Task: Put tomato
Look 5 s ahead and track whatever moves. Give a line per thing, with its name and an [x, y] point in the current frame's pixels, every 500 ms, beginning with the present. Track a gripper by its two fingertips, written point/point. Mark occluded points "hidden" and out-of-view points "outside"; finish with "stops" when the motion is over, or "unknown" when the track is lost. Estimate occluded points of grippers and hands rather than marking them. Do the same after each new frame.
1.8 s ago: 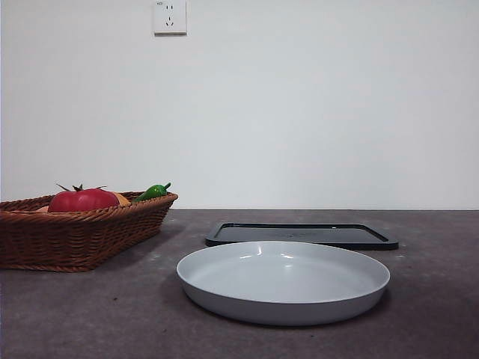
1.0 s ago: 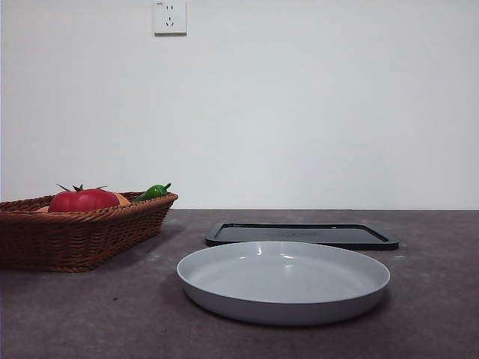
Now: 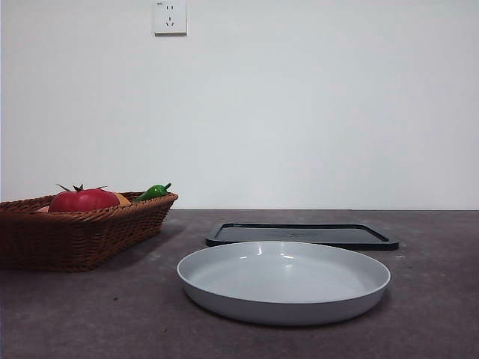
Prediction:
red tomato: [84, 217] [84, 217] [84, 217] [84, 217] [84, 217] [84, 217] [82, 216] [82, 204] [105, 147] [173, 103] [250, 160]
left gripper: outside outside outside [65, 39]/[1, 72] [100, 115]/[39, 132] [115, 175]/[59, 185] [112, 196]/[54, 203] [112, 199]/[53, 204] [135, 138]/[79, 149] [203, 86]/[147, 109] [282, 147]/[224, 162]

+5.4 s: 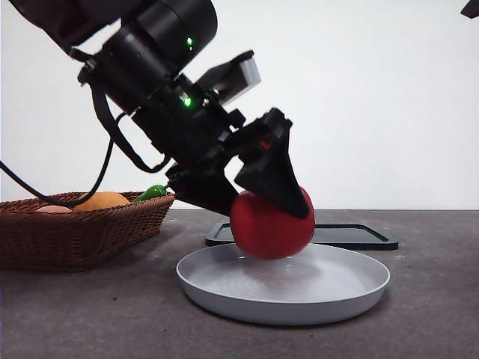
red tomato: [272, 221] [274, 242] [276, 246] [277, 246] [277, 246] [277, 246] [277, 246] [278, 246] [272, 216] [275, 171] [293, 189]
left gripper: [306, 216]/[247, 218] [310, 235]/[249, 233] [309, 211]/[247, 214] [266, 114]/[210, 138] [163, 17]/[111, 62] [94, 0]/[44, 48] stops
right gripper: [420, 0]/[463, 14] [420, 0]/[463, 14] [420, 0]/[463, 14] [416, 0]/[459, 22] [393, 8]/[436, 51] [327, 63]/[372, 109] [257, 158]/[307, 180] [244, 224]/[302, 228] [240, 215]/[297, 214] [250, 173]/[297, 170] [272, 192]/[312, 187]

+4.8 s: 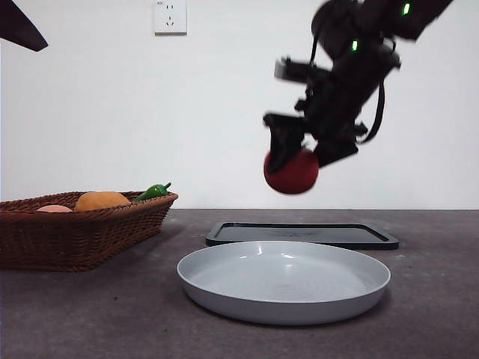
red tomato: [291, 169] [294, 213] [293, 214] [290, 212] stops
left gripper: [94, 0]/[44, 48] [94, 0]/[44, 48] [94, 0]/[44, 48] [94, 0]/[44, 48] [94, 0]/[44, 48] [97, 0]/[48, 35] [105, 0]/[57, 11] [107, 0]/[58, 7] [107, 0]/[58, 7] outside outside
right gripper: [270, 172]/[311, 168] [274, 215]/[313, 211] [271, 202]/[318, 203] [283, 138]/[335, 145] outside outside [359, 0]/[407, 1] stops

